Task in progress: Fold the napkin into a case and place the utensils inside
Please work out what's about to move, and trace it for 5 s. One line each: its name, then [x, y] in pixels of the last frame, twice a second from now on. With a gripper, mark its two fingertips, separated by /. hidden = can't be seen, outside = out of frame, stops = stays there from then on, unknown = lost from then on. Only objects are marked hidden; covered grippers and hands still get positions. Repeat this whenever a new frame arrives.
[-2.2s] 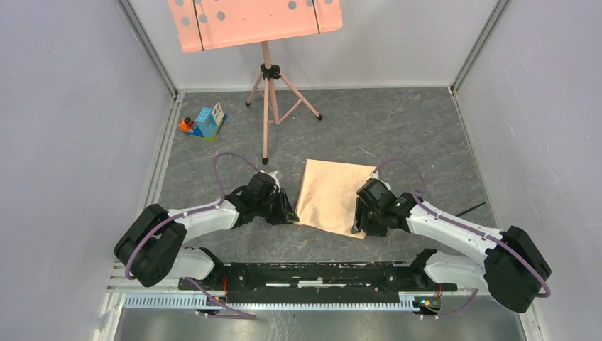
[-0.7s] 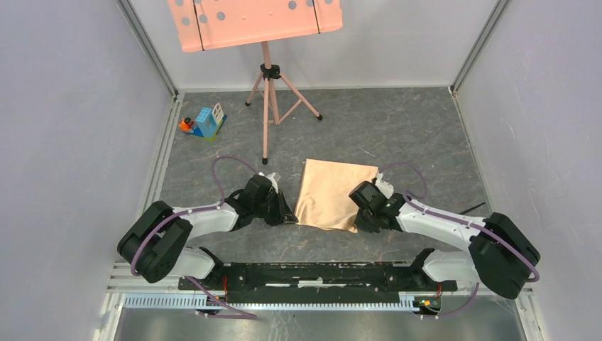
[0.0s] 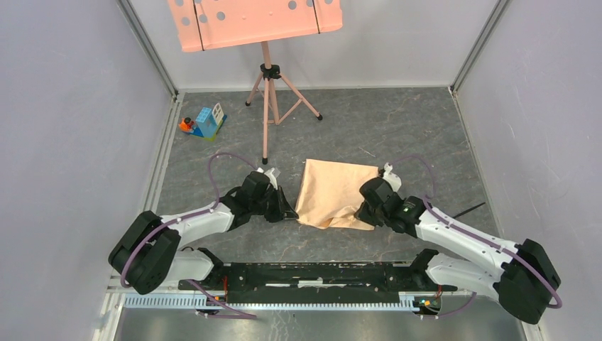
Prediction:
peach napkin: [337, 195] [340, 194] [339, 194] [339, 194] [341, 190] [342, 180] [343, 171] [343, 182] [343, 191] stops
robot's left gripper: [297, 216]/[297, 216] [299, 210]/[299, 210] [299, 210]/[299, 210] [298, 211]/[298, 211] [305, 193]/[305, 193] [312, 137]/[312, 137] [309, 123]/[309, 123] [310, 143]/[310, 143] [314, 190]/[314, 190] [307, 189]/[307, 189] [307, 212]/[307, 212]
robot's right gripper: [356, 214]/[356, 214] [362, 201]/[362, 201] [357, 214]/[357, 214] [359, 214]/[359, 214] [365, 188]/[365, 188] [374, 134]/[374, 134] [365, 113]/[365, 113] [365, 136]/[365, 136] [367, 182]/[367, 182] [369, 193]/[369, 193] [369, 201]/[369, 201]

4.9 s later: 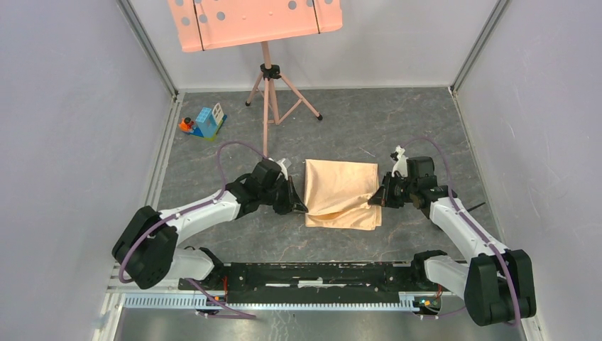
robot's left gripper: [307, 210]/[307, 210] [309, 218]/[309, 218] [311, 220]/[311, 220] [307, 227]/[311, 226] [301, 230]/[311, 228] [301, 228]/[312, 225] [304, 227]/[314, 225] stops
robot's right gripper: [369, 201]/[369, 201] [372, 204]/[372, 204] [374, 202]/[374, 202] [376, 212]/[382, 213] [371, 222]/[384, 221] [370, 220]/[385, 218] [375, 222]/[382, 221] [374, 221]/[382, 220] [376, 221]/[385, 220] [351, 188]/[367, 185] [312, 192]/[312, 192]

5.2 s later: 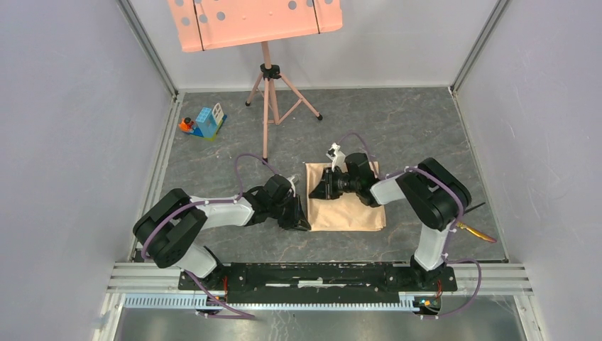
peach napkin: [344, 197] [344, 196] [347, 194] [349, 194] [352, 194] [356, 194] stops
robot's left gripper: [308, 228]/[309, 228] [308, 228]/[309, 228] [304, 229]/[309, 229] [308, 210]/[315, 209] [312, 221]/[312, 221] [314, 214]/[321, 213] [327, 210]/[333, 209] [333, 220]/[338, 220] [330, 223]/[339, 221] [330, 203]/[342, 203] [323, 211]/[336, 212]
robot's right gripper: [310, 195]/[311, 195] [305, 177]/[306, 176] [318, 172]/[327, 169] [347, 209]/[354, 206] [371, 216]/[377, 215] [380, 211]/[391, 210] [389, 213]/[398, 213] [395, 210]/[399, 210] [357, 171]/[372, 170] [377, 186]/[390, 186] [396, 214]/[402, 215]

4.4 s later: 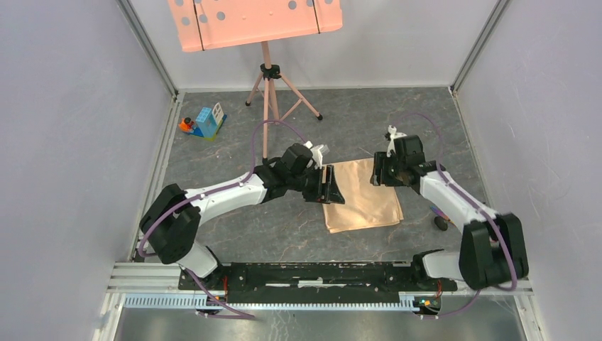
robot's left gripper: [331, 202]/[344, 202] [324, 211]/[337, 211] [323, 211]/[336, 211] [321, 214]/[334, 214] [320, 215]/[334, 215] [318, 214]/[331, 215] [311, 212]/[324, 211] [310, 213]/[323, 213] [309, 215]/[322, 215] [305, 217]/[318, 217] [303, 218]/[316, 217]
robot's right gripper: [371, 180]/[386, 181] [396, 212]/[402, 213] [395, 217]/[401, 218] [396, 217]/[398, 218] [396, 216]/[396, 216] [377, 198]/[377, 198] [364, 189]/[364, 189] [360, 191]/[364, 191] [351, 185]/[361, 185] [352, 191]/[360, 190] [353, 188]/[356, 187]

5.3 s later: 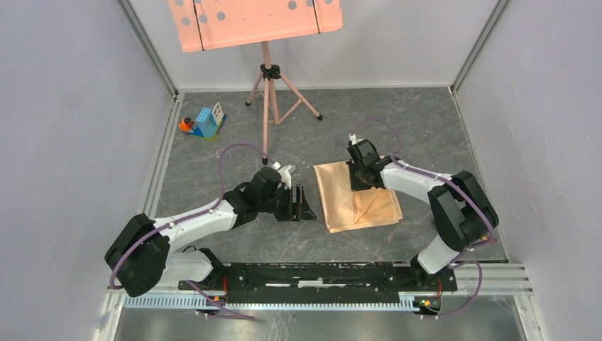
robot's left gripper: [303, 218]/[316, 218] [300, 221]/[313, 220] [297, 224]/[310, 223] [297, 225]/[309, 223] [297, 225]/[310, 224] [322, 187]/[334, 185] [315, 171]/[327, 172] [314, 171]/[320, 172] stops
robot's right gripper: [355, 187]/[355, 187] [340, 179]/[340, 179] [326, 172]/[326, 172] [322, 169]/[322, 169] [317, 167]/[325, 165] [352, 155]/[362, 155] [355, 157]/[361, 158] [359, 160]/[364, 161] [364, 160]/[369, 160] [370, 157]/[375, 158] [373, 157]/[378, 158]

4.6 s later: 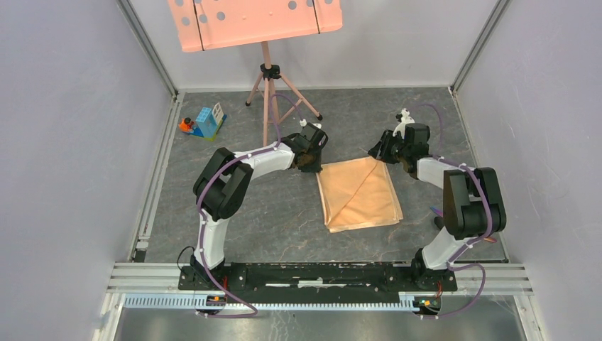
robot's left gripper: [316, 171]/[319, 171] [316, 171]/[319, 171] [311, 169]/[322, 169] [328, 177]/[330, 176] [322, 176]/[322, 176] stops
robot's right gripper: [370, 152]/[375, 153] [374, 156]/[380, 157] [348, 175]/[355, 174] [330, 205]/[333, 204] [323, 214]/[325, 214] [330, 221]/[333, 220] [320, 212]/[334, 206] [330, 221]/[343, 212] [320, 214]/[334, 204] [326, 216]/[331, 213] [326, 221]/[330, 219]

